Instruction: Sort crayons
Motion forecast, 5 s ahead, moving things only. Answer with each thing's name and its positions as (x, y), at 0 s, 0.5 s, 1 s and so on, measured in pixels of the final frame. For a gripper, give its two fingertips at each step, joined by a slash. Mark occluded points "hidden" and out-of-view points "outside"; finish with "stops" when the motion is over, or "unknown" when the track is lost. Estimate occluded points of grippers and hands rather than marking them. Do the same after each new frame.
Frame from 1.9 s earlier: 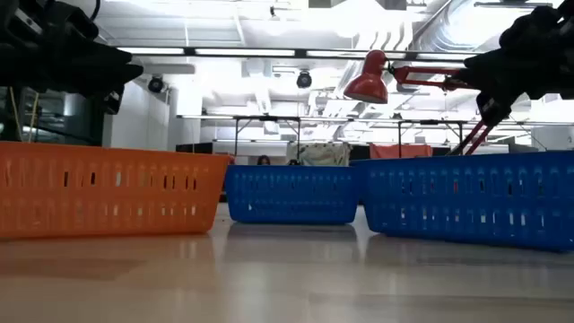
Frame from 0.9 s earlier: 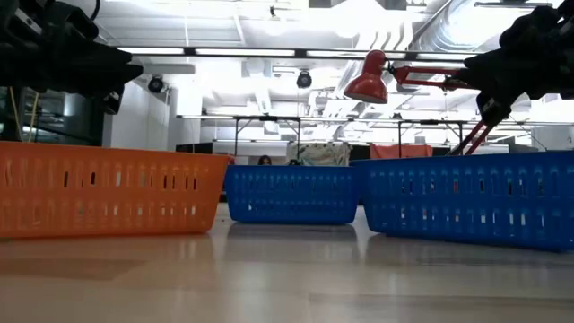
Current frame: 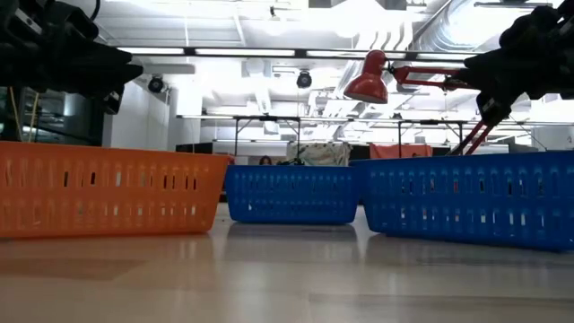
robot's right gripper: (464, 69)/(457, 78) (464, 69)/(457, 78) (456, 20)/(451, 32) (434, 16)/(433, 26) (436, 128)/(448, 129) (451, 179)/(469, 179) (450, 192)/(465, 193) (455, 207)/(467, 206) (461, 209)/(466, 209) (460, 189)/(461, 189) (386, 121)/(387, 121)

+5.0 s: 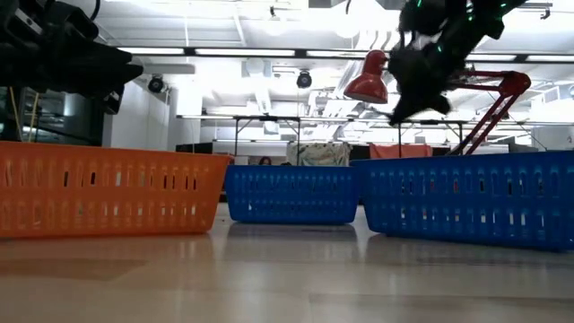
gray marker: (381, 113) (317, 60) (222, 42) (163, 50) (116, 89) (115, 217) stops
robot's left gripper: (142, 73)/(133, 62) (142, 73)/(133, 62) (142, 73)/(133, 62) (142, 72)/(133, 62) (142, 73)/(133, 62) (142, 73)/(133, 62) (142, 73)/(133, 62) (142, 73)/(133, 62) (146, 54)/(138, 41) (185, 44)/(184, 33) (211, 17)/(213, 5)
robot's right gripper: (386, 121)/(387, 121) (325, 77)/(325, 77) (242, 80)/(242, 81) (157, 108)/(158, 109) (151, 98)/(156, 107) (256, 64)/(253, 81) (442, 95)/(425, 108) (400, 53)/(399, 68) (388, 44)/(392, 57) (397, 51)/(400, 62) (411, 27)/(412, 38)

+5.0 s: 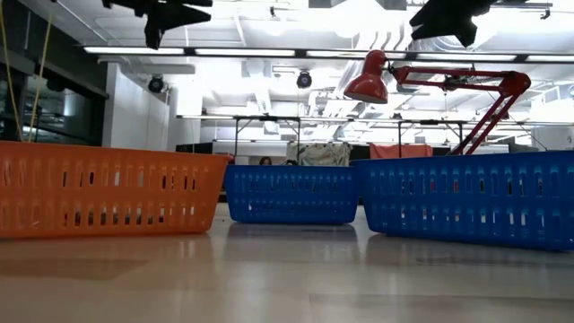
gray marker: hidden hidden hidden hidden hidden hidden hidden (367, 25) (351, 35) (246, 54) (154, 73)
robot's right gripper: (411, 27)/(412, 38) (396, 14)/(399, 27) (391, 102)/(399, 110) (476, 194)/(486, 194) (474, 212)/(480, 211) (473, 216)/(476, 215) (477, 188)/(477, 188) (378, 46)/(378, 46) (363, 43)/(363, 43) (262, 94)/(262, 94) (180, 122)/(180, 123)

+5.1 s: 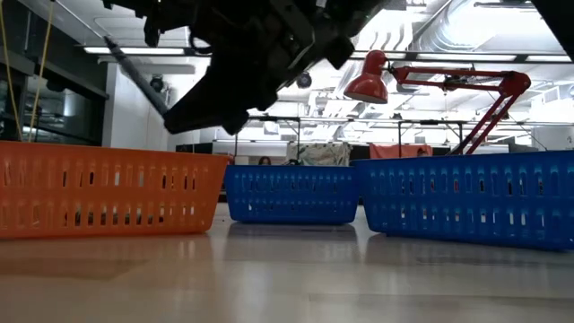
gray marker: (137, 77) hidden (76, 221) stops
gray marker: hidden hidden hidden hidden hidden hidden hidden hidden hidden (231, 29) (209, 53)
robot's left gripper: (210, 20)/(212, 10) (210, 20)/(212, 10) (210, 20)/(212, 10) (210, 21)/(212, 11) (213, 37)/(218, 29) (169, 152)/(179, 152) (152, 191)/(160, 192) (151, 200)/(156, 201) (163, 175)/(163, 175) (218, 61)/(219, 61) (233, 17)/(233, 17)
robot's right gripper: (172, 124)/(172, 126) (185, 110)/(181, 120) (363, 136)/(350, 151) (371, 84)/(371, 95) (372, 75)/(375, 85) (372, 77)/(375, 87) (372, 77)/(376, 87) (372, 78)/(376, 88) (372, 78)/(376, 88) (368, 72)/(372, 82) (364, 64)/(368, 76)

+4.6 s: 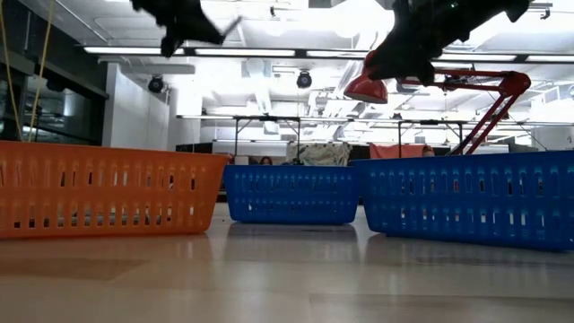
gray marker: (231, 29) (204, 59) (178, 89) (131, 146) (127, 218) stops
robot's left gripper: (222, 40)/(222, 40) (231, 27)/(231, 27) (131, 104)/(131, 104) (83, 143)/(78, 137) (165, 94)/(161, 78) (239, 24)/(241, 8) (239, 34)/(242, 19) (238, 36)/(242, 21) (238, 37)/(241, 21) (238, 37)/(241, 22) (234, 43)/(238, 29)
robot's right gripper: (365, 67)/(369, 78) (364, 64)/(368, 76) (365, 66)/(369, 78) (367, 70)/(371, 81) (361, 58)/(365, 70) (359, 58)/(363, 70) (397, 137)/(408, 141) (393, 190)/(404, 191) (401, 208)/(411, 207) (409, 208)/(415, 207) (410, 207)/(410, 207)

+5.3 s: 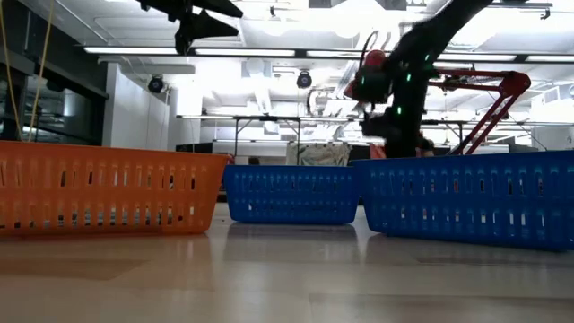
gray marker: hidden hidden hidden hidden hidden (351, 4) (346, 4) (286, 30) (194, 66) (137, 103) (127, 159)
robot's right gripper: (392, 180)/(392, 180) (380, 113)/(380, 113) (372, 188)/(381, 189) (374, 214)/(382, 213) (386, 194)/(386, 194) (360, 60)/(360, 60) (352, 7)/(352, 7) (297, 43)/(297, 43) (189, 60)/(189, 61) (167, 111)/(168, 113) (165, 106)/(175, 117)

